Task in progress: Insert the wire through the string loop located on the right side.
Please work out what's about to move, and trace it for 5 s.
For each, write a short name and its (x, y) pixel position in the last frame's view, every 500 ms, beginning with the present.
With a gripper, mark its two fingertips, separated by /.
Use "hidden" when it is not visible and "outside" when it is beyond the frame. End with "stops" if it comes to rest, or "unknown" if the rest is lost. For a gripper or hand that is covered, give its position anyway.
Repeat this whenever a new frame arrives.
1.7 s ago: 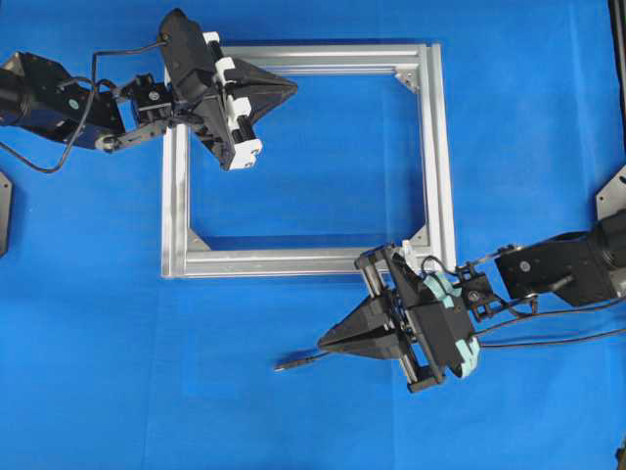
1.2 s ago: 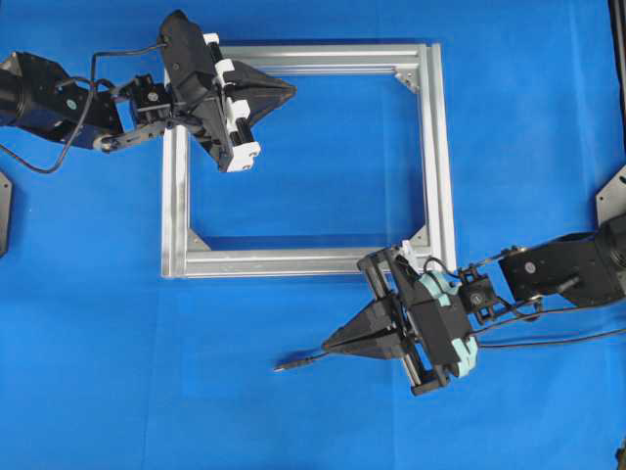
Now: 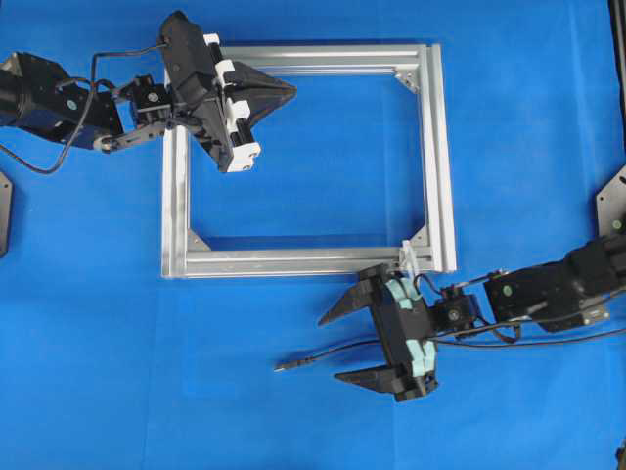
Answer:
black wire with plug: (449, 345) (449, 344) (448, 344) (448, 344) (449, 345) (449, 345) (449, 345) (457, 340) (488, 321) (523, 300) (534, 285)
robot's right gripper: (327, 381)/(314, 321) (325, 372)/(317, 332) (321, 352)/(321, 351) (323, 357)/(323, 356) (328, 358)/(328, 356) (328, 358)/(328, 356) (328, 358)/(328, 356) (334, 355)/(334, 354) (420, 332)/(419, 331) (499, 306)/(498, 305) (496, 291)/(496, 290)

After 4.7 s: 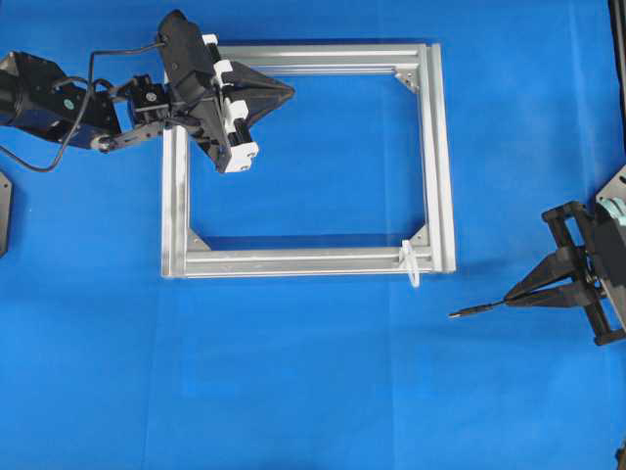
black wire with plug: (536, 293) (533, 281) (529, 268) (526, 257) (526, 257) (526, 257) (526, 257) (526, 257) (517, 258) (503, 264) (498, 266)
robot's left gripper: (290, 91)/(291, 95) (290, 91)/(292, 95) (290, 91)/(292, 95) (290, 91)/(291, 95) (290, 92)/(292, 95) (290, 91)/(292, 95) (290, 92)/(292, 96) (290, 92)/(292, 96) (291, 93)/(292, 97) (292, 96)/(294, 100) (299, 117)/(300, 121)
robot's right gripper: (504, 304)/(503, 303) (489, 271)/(489, 269) (485, 260)/(485, 259) (484, 260)/(484, 259) (484, 261)/(484, 259) (484, 260)/(484, 259) (484, 261)/(483, 259) (484, 260)/(484, 259) (465, 260)/(465, 259) (424, 265)/(424, 264) (422, 264)/(422, 262)

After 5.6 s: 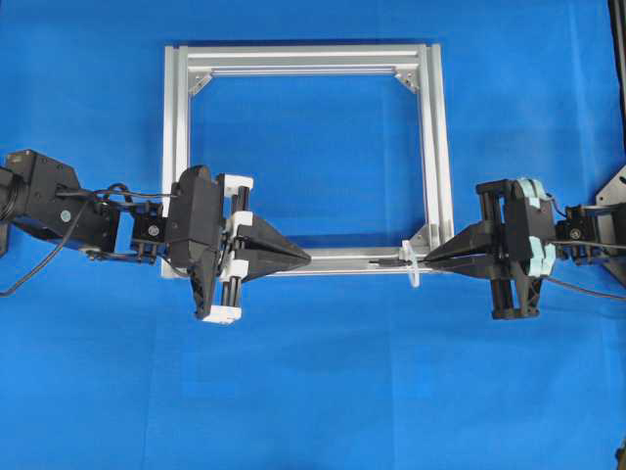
robot's left gripper: (305, 257)/(304, 261) (340, 253)/(340, 258) (392, 246)/(392, 251) (392, 223)/(393, 276) (392, 224)/(393, 288) (388, 236)/(389, 298) (388, 237)/(389, 299) (390, 240)/(391, 296) (395, 262)/(395, 272) (395, 262)/(395, 272) (377, 260)/(377, 270)
robot's right gripper: (422, 264)/(422, 263) (422, 264)/(422, 262) (422, 264)/(422, 263) (422, 264)/(422, 263) (422, 264)/(422, 262) (422, 264)/(422, 262) (422, 264)/(422, 262) (423, 264)/(423, 263) (423, 264)/(423, 263) (423, 286)/(421, 241) (424, 296)/(420, 232)

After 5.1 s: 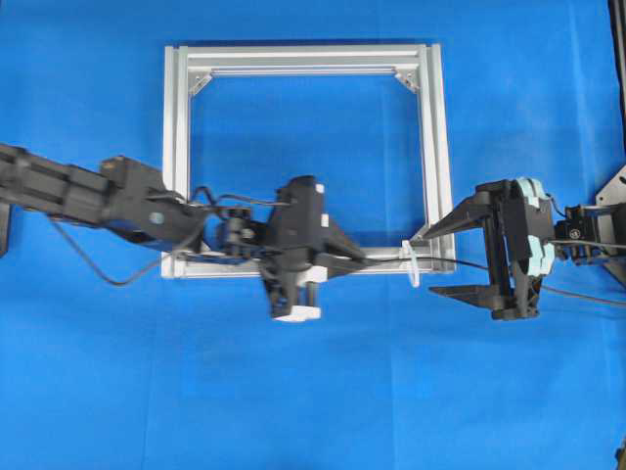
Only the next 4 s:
black wire with plug: (483, 268) (452, 270) (421, 272) (391, 273) (405, 267) stops
robot's left gripper: (365, 258)/(365, 268) (253, 253)/(252, 263) (172, 243)/(170, 253) (166, 243)/(165, 253) (164, 216)/(157, 278) (180, 219)/(174, 277) (209, 222)/(201, 284) (209, 222)/(200, 284) unknown
robot's right gripper: (423, 296)/(420, 232) (424, 296)/(421, 232) (424, 297)/(421, 233) (425, 298)/(421, 234) (425, 298)/(422, 234) (425, 300)/(420, 235) (445, 306)/(433, 234) (447, 305)/(434, 233) unknown

